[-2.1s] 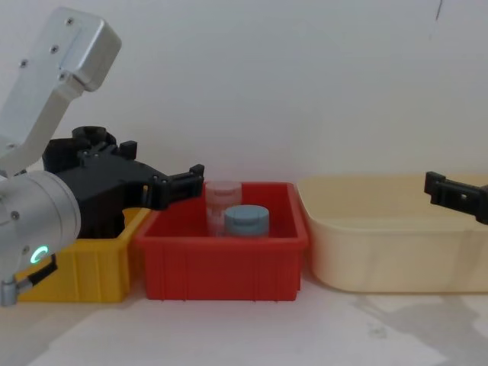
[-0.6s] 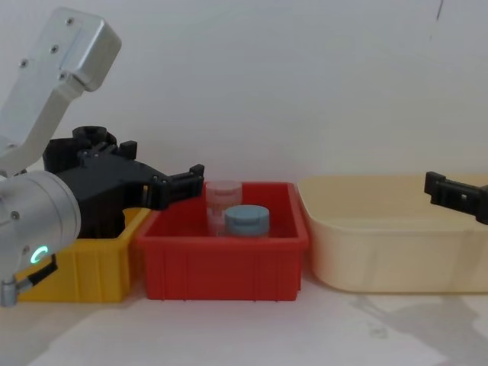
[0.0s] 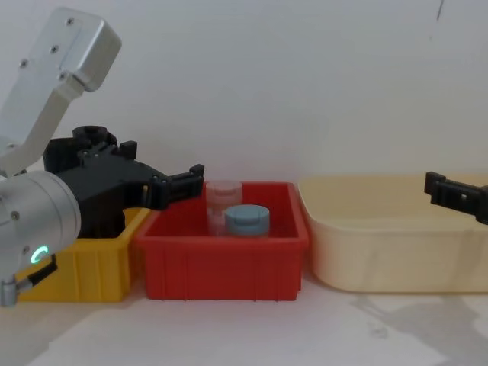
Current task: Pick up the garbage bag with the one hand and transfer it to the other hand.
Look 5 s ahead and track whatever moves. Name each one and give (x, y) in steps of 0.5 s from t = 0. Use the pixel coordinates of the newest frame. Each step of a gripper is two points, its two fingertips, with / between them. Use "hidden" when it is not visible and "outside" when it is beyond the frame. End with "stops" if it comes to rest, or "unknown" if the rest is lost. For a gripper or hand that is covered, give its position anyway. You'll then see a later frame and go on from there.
black garbage bag roll: (75, 213) (75, 213) (75, 213) (75, 213) (75, 213) (75, 213) (73, 212) (76, 183) (83, 136) (146, 56) (233, 58)
robot's left gripper: (140, 147)/(203, 172) (124, 149)/(188, 174) (65, 153)/(132, 174) (30, 152)/(96, 169) (37, 161)/(99, 176) (48, 168)/(107, 183) (59, 171)/(105, 182) (68, 167)/(98, 175) (83, 94)/(109, 101) (143, 15)/(167, 18) (233, 20)/(255, 20)

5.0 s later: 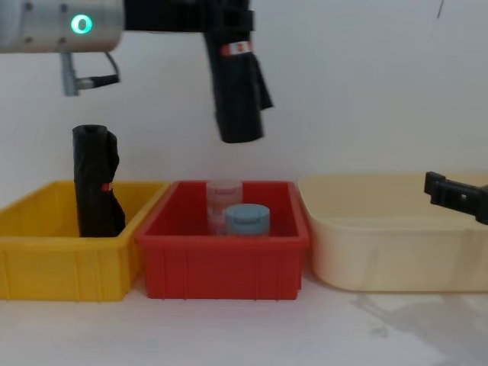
black garbage bag roll: (233, 58) (285, 72) (304, 79) (311, 80) (312, 81) (313, 81) (313, 81) (314, 81) (319, 86) (336, 100) (364, 137)
robot's left gripper: (233, 20)/(255, 20) (291, 37)/(312, 37) (308, 43)/(330, 42) (314, 44)/(335, 43) (315, 45)/(336, 44) (315, 45)/(336, 44) (315, 45)/(336, 44) (315, 45)/(336, 44) (312, 45)/(342, 43) (285, 46)/(336, 41) (230, 28)/(281, 16)
robot's right gripper: (428, 177)/outside (419, 171)/(486, 159) (365, 173)/(426, 158) (333, 159)/(391, 145) (306, 147)/(363, 136) (283, 141)/(339, 134) (279, 133)/(333, 130) (284, 130)/(324, 129) (290, 129)/(319, 128) (304, 133)/(333, 133) (348, 141)/(377, 143)

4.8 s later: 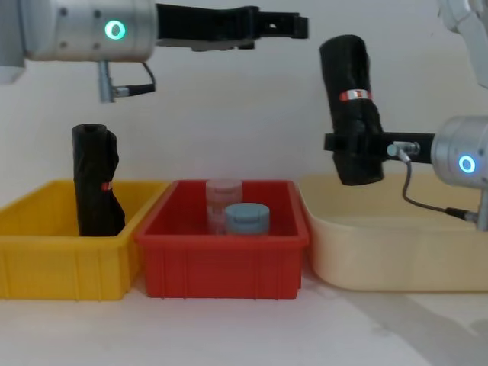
black garbage bag roll: (352, 111) (381, 177) (380, 218) (372, 228) stops
robot's left gripper: (254, 35)/(306, 26) (189, 25)/(240, 11) (159, 23)/(211, 9) (150, 22)/(202, 8) stops
robot's right gripper: (329, 138)/(359, 140) (377, 152)/(407, 153) (388, 146)/(442, 144) (371, 120)/(430, 114) (309, 145)/(369, 134) (254, 172)/(318, 157) (227, 166)/(291, 148) (214, 176)/(278, 157) (205, 192)/(266, 174) (202, 212)/(262, 195) (214, 212)/(272, 196)

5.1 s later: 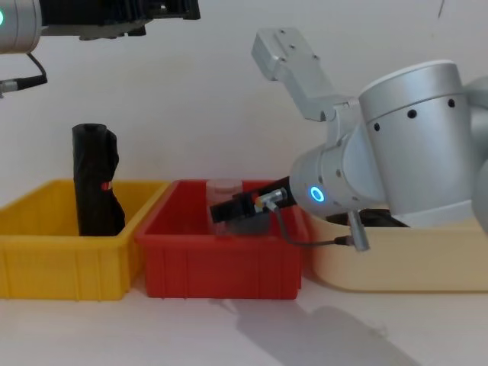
toothpick jar with blue lid: (247, 244) (247, 244) (247, 238) (250, 213) (280, 157) (349, 133) (406, 133) hidden hidden hidden hidden
robot's left gripper: (147, 22)/(199, 8) (147, 22)/(199, 8) (147, 22)/(199, 8) (147, 22)/(199, 8) (147, 22)/(199, 8) (147, 22)/(199, 8) (147, 22)/(199, 8) (149, 24)/(201, 10) (173, 45)/(223, 38) (183, 55)/(231, 50) (185, 58)/(233, 54)
robot's right gripper: (217, 212)/(275, 196) (223, 222)/(281, 208) (228, 218)/(268, 212) (224, 198)/(263, 195) (251, 128)/(291, 129) (338, 98)/(379, 100) (391, 107)/(439, 107) (371, 116)/(437, 113) (327, 125)/(395, 119) (298, 131)/(368, 122) (289, 132)/(360, 123)

